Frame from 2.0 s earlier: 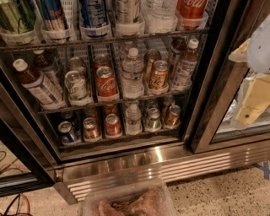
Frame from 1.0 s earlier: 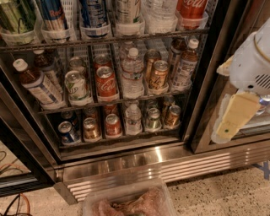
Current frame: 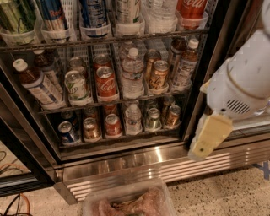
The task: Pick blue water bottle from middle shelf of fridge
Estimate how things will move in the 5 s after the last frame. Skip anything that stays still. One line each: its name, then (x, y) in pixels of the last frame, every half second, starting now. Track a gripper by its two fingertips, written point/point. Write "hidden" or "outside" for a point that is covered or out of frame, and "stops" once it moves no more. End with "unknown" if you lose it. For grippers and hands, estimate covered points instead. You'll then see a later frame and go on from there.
robot gripper with yellow fingers: (194, 157)/(201, 89) (173, 166)/(189, 101) (152, 175)/(177, 113) (129, 182)/(162, 125) (101, 182)/(143, 132) (96, 181)/(138, 134) (83, 177)/(126, 139) (77, 166)/(119, 135) (80, 166)/(119, 137) (81, 166)/(117, 137) (78, 167)/(112, 137)

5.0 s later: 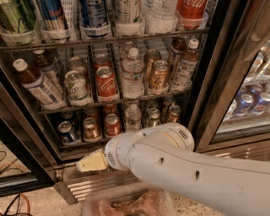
white and green soda can: (77, 86) (77, 86) (77, 86) (77, 86) (77, 86) (77, 86) (77, 86) (76, 85) (75, 83) stops
robot gripper with yellow fingers: (78, 167)/(112, 137) (70, 158)/(104, 132) (57, 151)/(94, 121) (49, 146)/(91, 116) (41, 142)/(88, 110) (35, 137)/(85, 106) (31, 134)/(81, 103) (37, 127)/(80, 99) (41, 121)/(80, 94) (42, 117)/(81, 88) (37, 118)/(76, 88)

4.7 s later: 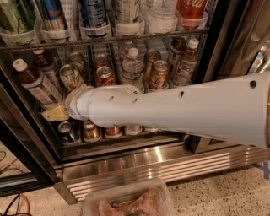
white and green soda can: (73, 79) (75, 82) (77, 86) (78, 84) (79, 82) (80, 76) (79, 75) (78, 75) stops
robot gripper with yellow fingers: (43, 115)/(81, 86) (34, 120)/(74, 90) (25, 125)/(67, 94) (36, 120)/(74, 91) (43, 115)/(79, 88) (44, 108)/(80, 82) (38, 101)/(74, 77) (26, 97)/(64, 75) (19, 99)/(57, 75) (18, 101)/(54, 76) (19, 103)/(55, 77)

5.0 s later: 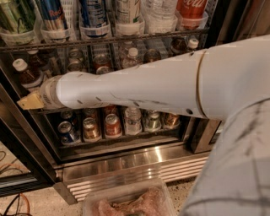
iced tea bottle with white cap: (41, 87) (41, 87) (40, 87) (43, 83) (44, 83) (45, 84) (45, 84) (46, 84) (46, 84) (45, 85) (44, 86)
white and green soda can: (77, 76) (78, 76) (78, 76) (78, 76) (77, 77) (77, 78) (77, 79) (78, 80) (78, 81) stops
robot gripper with yellow fingers: (19, 103)/(55, 77) (21, 103)/(56, 77) (22, 103)/(55, 79) (30, 96)/(56, 81) (33, 94)/(56, 82) (33, 95)/(56, 83) stops

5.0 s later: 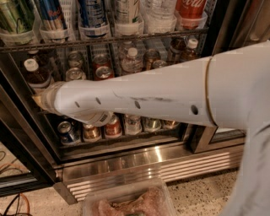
iced tea bottle with white cap: (44, 86) (46, 86) (47, 86) (48, 85) (48, 85) (47, 82) (46, 81) (45, 84) (46, 100) (48, 103) (59, 115)
iced tea bottle with white cap: (45, 70) (46, 70) (46, 70) (46, 70) (46, 70) (46, 70) (46, 71) (45, 76) (44, 83) stops
robot gripper with yellow fingers: (33, 97)/(56, 85) (35, 95)/(59, 83) (36, 94)/(60, 82) (36, 93)/(60, 81) (35, 93)/(60, 80) (34, 91)/(60, 78) (32, 91)/(60, 77) (31, 95)/(60, 82) (32, 111)/(61, 97) (32, 115)/(62, 101) (44, 127)/(74, 113)

